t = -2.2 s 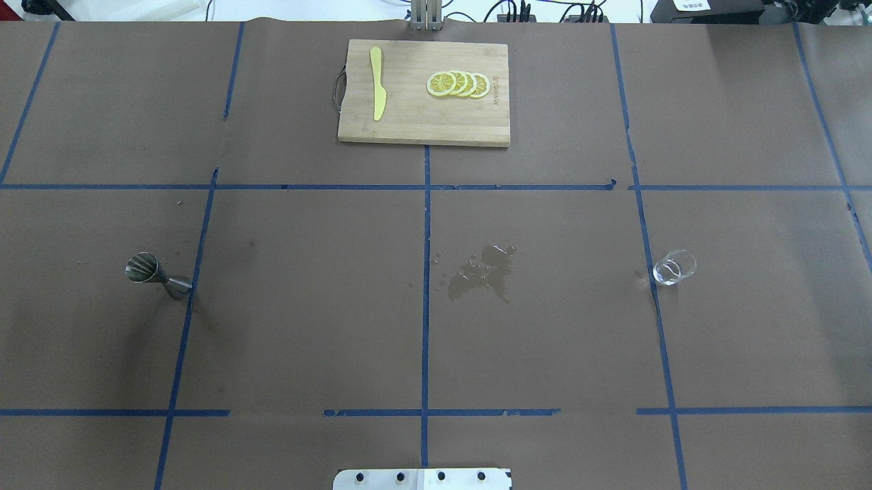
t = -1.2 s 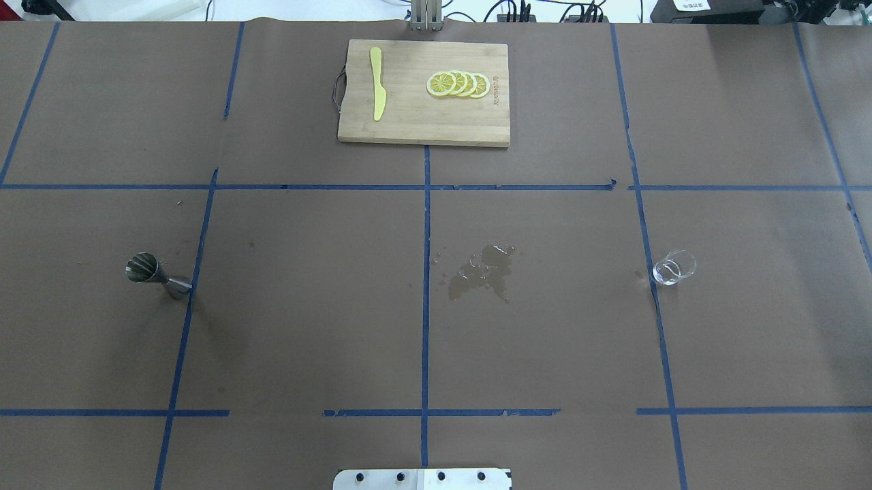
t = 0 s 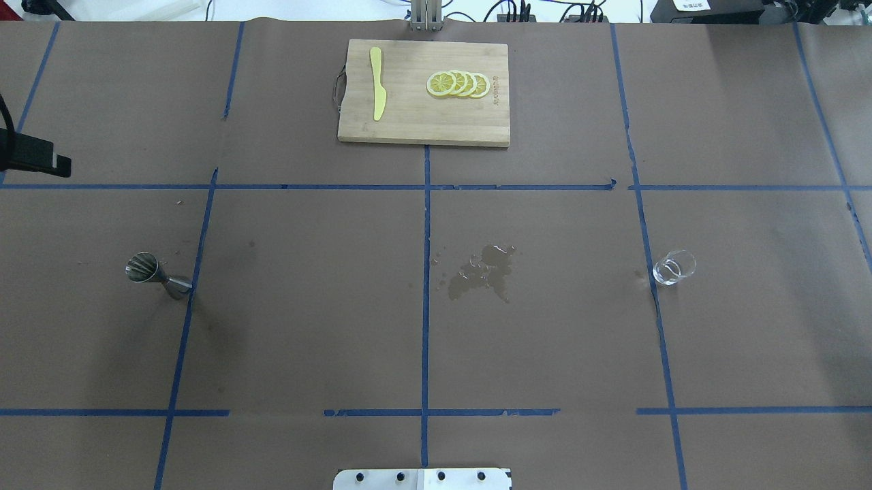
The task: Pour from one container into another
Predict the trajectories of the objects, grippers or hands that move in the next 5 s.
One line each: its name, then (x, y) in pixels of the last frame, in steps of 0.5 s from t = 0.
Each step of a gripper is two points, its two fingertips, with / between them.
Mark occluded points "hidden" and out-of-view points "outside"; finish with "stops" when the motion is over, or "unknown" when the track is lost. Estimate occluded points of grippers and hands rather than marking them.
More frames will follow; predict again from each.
robot's left gripper: outside/(66, 168) (93, 258)/(160, 242) (149, 338)/(206, 317) (120, 370)/(180, 345) (120, 374)/(177, 350) (117, 359)/(174, 336) (117, 347)/(172, 325) (125, 336)/(180, 317) (132, 320)/(182, 302) (130, 291)/(173, 275) (138, 272)/(181, 256)
robot's right gripper: outside outside outside outside outside (843, 217)/outside (774, 241)/(832, 249) (741, 263)/(798, 271) (733, 275)/(791, 283) stops

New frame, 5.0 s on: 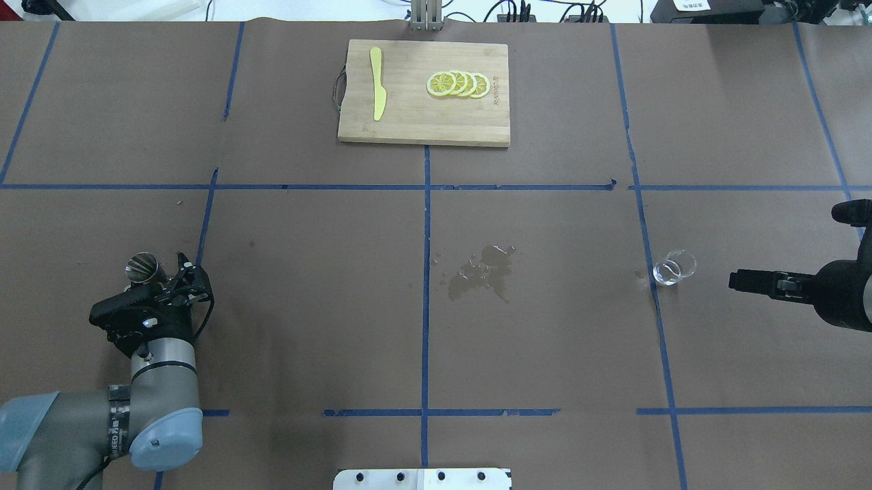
steel jigger: (158, 276) (158, 276) (158, 276) (158, 276) (154, 270) (155, 247) (165, 212) (219, 183) (271, 162) (286, 168) (285, 176)
robot's left gripper: (138, 272)/(181, 256) (151, 273)/(190, 258) (152, 272)/(188, 258) (149, 269)/(182, 257) (151, 263)/(163, 259) (142, 239)/(154, 234) (164, 207)/(177, 202) (227, 175)/(241, 173) (274, 156)/(288, 154) (298, 161)/(311, 161) (297, 165)/(309, 167)
robot's right gripper: (732, 280)/(790, 289) (733, 280)/(790, 289) (733, 280)/(790, 289) (733, 280)/(790, 289) (733, 280)/(790, 289) (732, 281)/(790, 289) (729, 281)/(786, 290) (719, 278)/(777, 286) (704, 276)/(762, 281) (688, 280)/(745, 281) (664, 284)/(720, 284)

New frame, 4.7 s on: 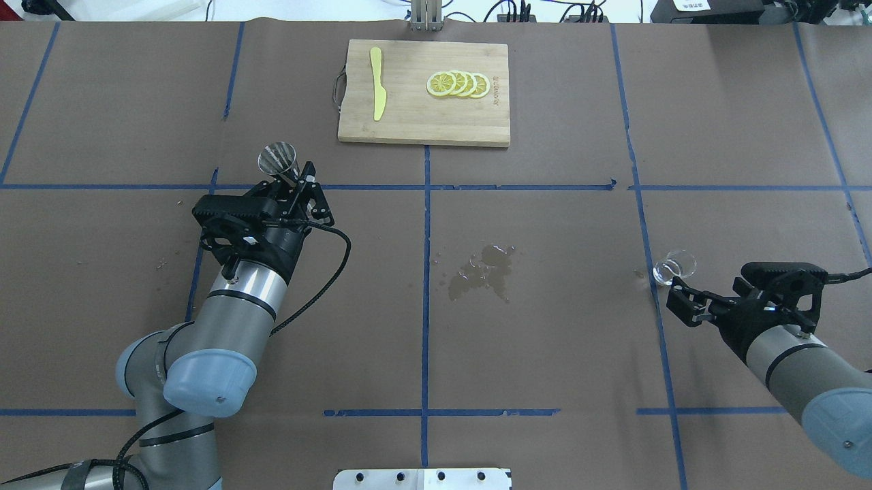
steel jigger: (286, 174) (285, 177) (285, 177) (281, 178) (278, 180) (275, 181) (276, 183) (296, 196) (315, 208) (355, 228) (404, 249)
small clear glass cup: (673, 268) (673, 268) (673, 268) (673, 268) (673, 268) (673, 268) (670, 266) (642, 252) (615, 239) (590, 223) (573, 209)
robot's left gripper: (298, 164)/(310, 164) (295, 165)/(308, 167) (294, 165)/(307, 167) (289, 166)/(302, 168) (287, 167)/(300, 169) (282, 168)/(295, 170) (282, 168)/(295, 170) (282, 168)/(295, 170) (305, 187)/(318, 190) (361, 220)/(372, 226) (415, 249)/(424, 258)
robot's right gripper: (676, 281)/(733, 282) (662, 284)/(717, 283) (647, 279)/(701, 278) (653, 279)/(706, 278) (653, 267)/(706, 267) (643, 261)/(695, 263) (645, 258)/(688, 260) (643, 250)/(670, 251) (612, 237)/(642, 232) (566, 217)/(596, 204) (553, 204)/(585, 190)

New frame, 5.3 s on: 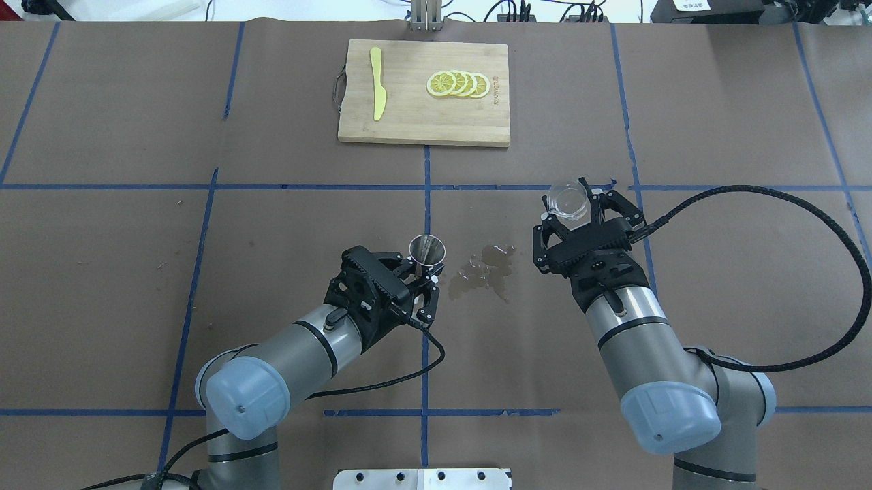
steel jigger: (426, 259) (436, 255) (446, 252) (456, 249) (467, 247) (470, 246) stops
small clear glass cup: (567, 203) (558, 196) (549, 189) (540, 182) (524, 180) (520, 180) (517, 181) (514, 181) (511, 181) stops
robot's left gripper: (431, 257)/(441, 265) (441, 253)/(450, 262) (453, 250)/(461, 259) (460, 250)/(469, 258) (472, 248)/(480, 257) stops
robot's right gripper: (546, 195)/(577, 180) (531, 183)/(562, 164) (528, 179)/(558, 158) (528, 180)/(556, 157) (514, 178)/(540, 154) (511, 174)/(535, 150) (510, 176)/(534, 151) (511, 178)/(533, 153) (508, 179)/(528, 154) (506, 175)/(524, 148) (506, 173)/(522, 147)

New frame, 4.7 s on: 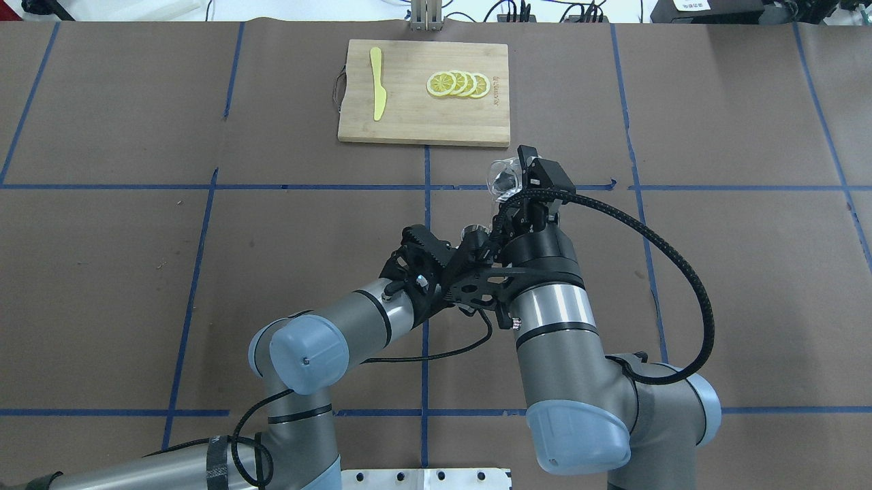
small clear glass cup: (508, 178) (508, 176) (510, 173) (512, 171) (514, 169) (515, 166) (514, 163) (509, 162) stops
robot's right gripper: (506, 174)/(523, 147) (506, 172)/(522, 146) (507, 168)/(521, 141) (508, 166)/(520, 140) (511, 165)/(520, 139) (512, 161)/(521, 134) (510, 156)/(517, 129) (504, 157)/(512, 130) (500, 156)/(511, 129) (495, 155)/(516, 130) (493, 150)/(524, 129)

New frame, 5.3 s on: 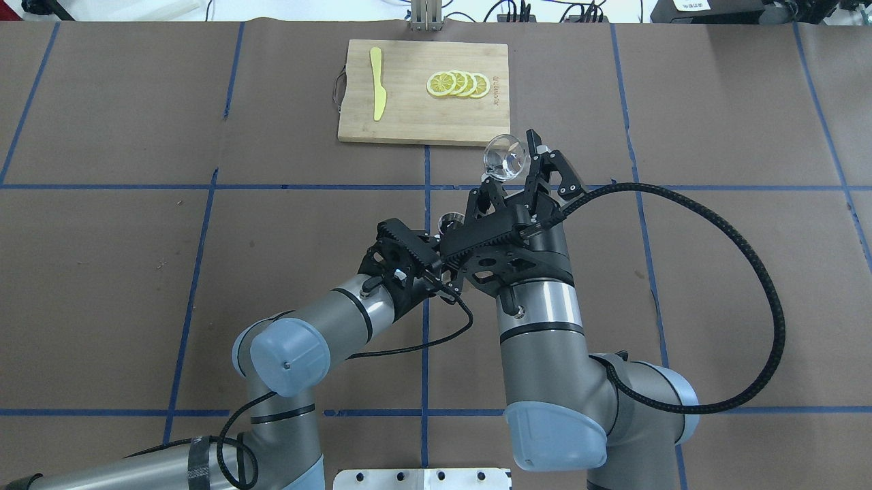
steel jigger: (452, 235) (411, 208) (369, 183) (318, 166) (249, 164) (184, 173) (140, 185) (118, 197) (122, 223) (142, 246) (143, 252)
small clear glass cup: (504, 158) (525, 162) (549, 168) (582, 178) (603, 182) (619, 183) (637, 198) (656, 221) (671, 234) (677, 238) (677, 238)
robot's left gripper: (459, 237)/(468, 245) (426, 201)/(436, 207) (376, 183)/(387, 188) (329, 170)/(341, 171) (242, 171)/(254, 169) (188, 179)/(199, 174) (132, 184)/(143, 177) (108, 193)/(119, 186) (113, 225)/(124, 219) (133, 242)/(143, 235) (122, 249)/(149, 232)
robot's right gripper: (495, 150)/(530, 132) (499, 154)/(536, 140) (530, 167)/(563, 158) (562, 180)/(594, 177) (580, 178)/(612, 178) (598, 175)/(628, 179) (623, 184)/(652, 189) (636, 210)/(665, 216) (653, 223)/(682, 228) stops

